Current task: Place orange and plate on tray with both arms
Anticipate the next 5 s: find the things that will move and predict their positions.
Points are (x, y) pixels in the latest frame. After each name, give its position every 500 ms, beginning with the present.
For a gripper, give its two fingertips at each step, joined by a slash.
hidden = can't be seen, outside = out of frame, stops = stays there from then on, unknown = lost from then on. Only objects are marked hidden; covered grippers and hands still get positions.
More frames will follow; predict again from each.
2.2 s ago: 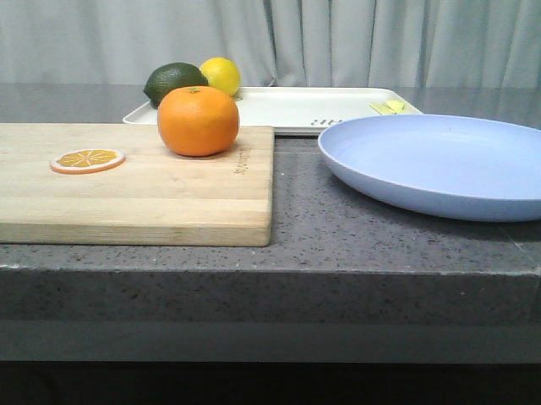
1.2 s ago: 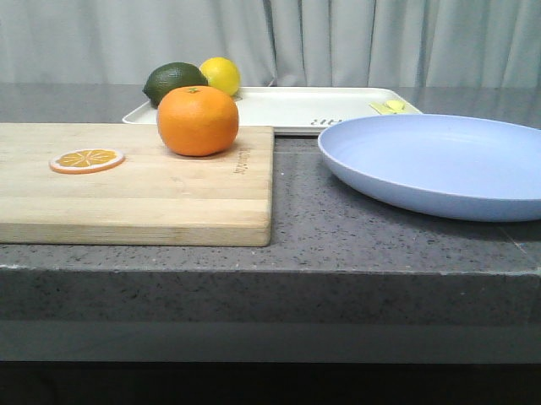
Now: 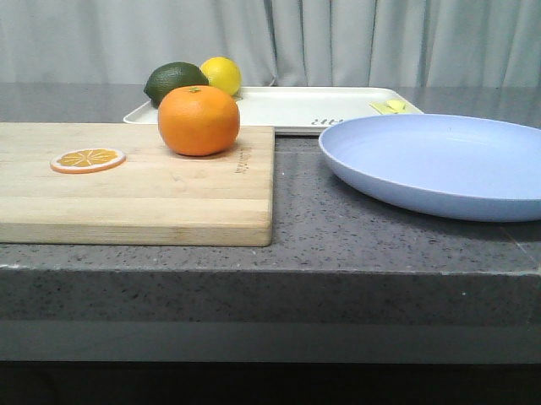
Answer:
whole orange: (199, 121) (199, 121) (199, 121) (199, 121) (199, 121) (196, 121) (272, 83) (406, 116) (441, 132) (446, 141) (446, 141)
left gripper: outside outside outside (77, 52)/(171, 52) (162, 96)/(248, 109) (159, 116)/(241, 137) (233, 81)/(321, 100) (365, 112)/(460, 135) (392, 70)/(501, 84) (390, 6)/(514, 8) outside

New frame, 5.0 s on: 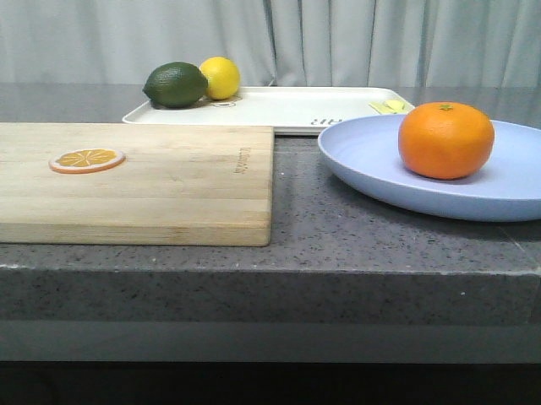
whole orange: (446, 141) (446, 141) (446, 141) (446, 141) (446, 141) (446, 141) (449, 140) (448, 139) (396, 111) (332, 76) (295, 65)
light blue plate: (456, 167) (456, 167) (456, 167) (456, 167) (456, 167) (456, 167) (459, 166) (458, 165) (405, 134) (339, 95) (300, 81)

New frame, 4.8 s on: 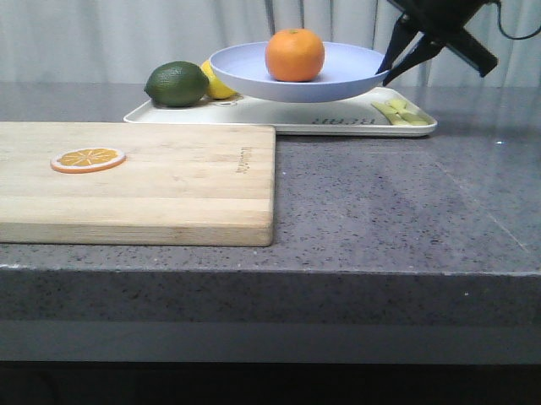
whole orange: (295, 56) (294, 79) (293, 85) stops
light blue plate: (300, 73) (300, 92) (299, 99) stops
right gripper: (377, 73)/(384, 84) (371, 97)/(377, 108) (373, 77)/(394, 89) (378, 46)/(418, 60) outside outside outside outside outside outside outside

